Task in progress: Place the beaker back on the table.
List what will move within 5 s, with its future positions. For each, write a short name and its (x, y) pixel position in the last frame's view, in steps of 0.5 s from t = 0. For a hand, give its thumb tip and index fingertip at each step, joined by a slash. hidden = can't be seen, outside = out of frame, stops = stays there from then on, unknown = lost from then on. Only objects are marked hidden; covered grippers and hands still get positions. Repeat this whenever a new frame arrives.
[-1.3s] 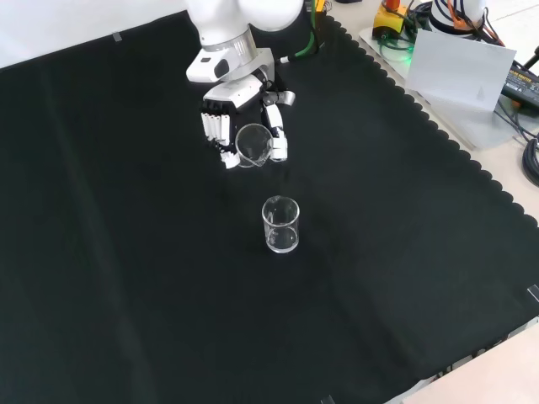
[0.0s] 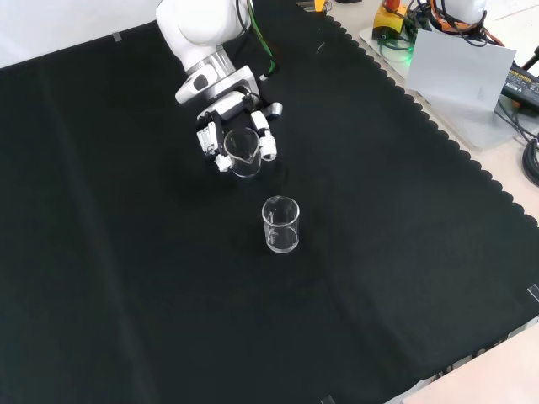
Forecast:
clear glass beaker: (243, 153) (246, 159) (248, 166) (251, 172) (253, 178) (252, 179) (251, 178) (253, 182) (247, 183) stops
five-fingered robot hand: (268, 157)/(226, 169) (270, 164)/(228, 175) (272, 170)/(230, 180) (275, 178)/(232, 187) (277, 185)/(235, 192) (276, 186)/(234, 193) (275, 185)/(234, 194) (280, 187)/(237, 198) (270, 185)/(226, 195) (264, 182)/(216, 192) (267, 170)/(211, 178)

